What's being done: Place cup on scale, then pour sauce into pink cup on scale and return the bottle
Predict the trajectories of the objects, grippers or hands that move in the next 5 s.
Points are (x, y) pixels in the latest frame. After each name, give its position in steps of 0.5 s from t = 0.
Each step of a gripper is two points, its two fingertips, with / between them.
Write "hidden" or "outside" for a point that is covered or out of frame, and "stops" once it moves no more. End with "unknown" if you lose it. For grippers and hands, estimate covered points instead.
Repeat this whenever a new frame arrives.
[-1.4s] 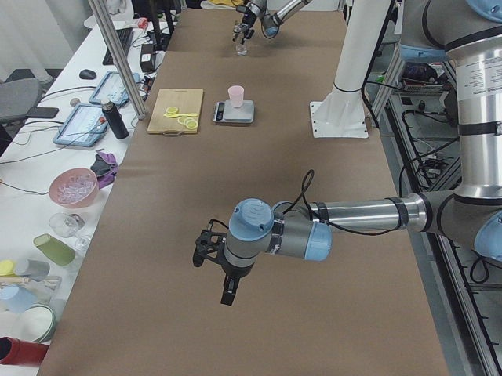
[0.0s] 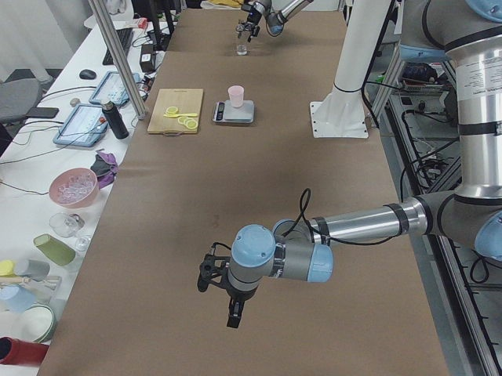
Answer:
robot's left gripper: (232, 320)/(238, 289) (234, 323)/(240, 291) (233, 318)/(239, 286) (240, 307)/(245, 276) (251, 298)/(252, 267) (252, 296)/(253, 265) (251, 298)/(253, 267) (252, 299)/(254, 268) (253, 303)/(254, 272) stops
robot's right gripper: (249, 42)/(240, 38) (257, 39)/(247, 36) (263, 33)/(255, 31) (259, 20)/(253, 20) (248, 13)/(246, 13) (235, 6)/(235, 5) (229, 1)/outside outside outside outside outside

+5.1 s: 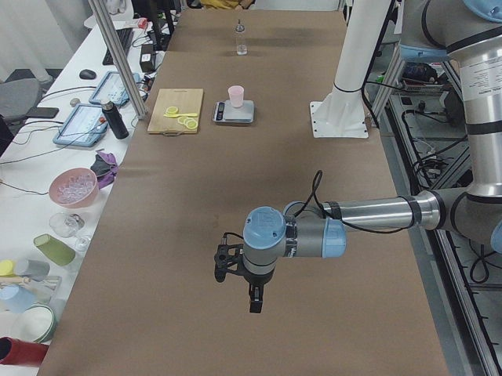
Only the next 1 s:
robot's right gripper: outside (253, 1)/outside (257, 2)/outside

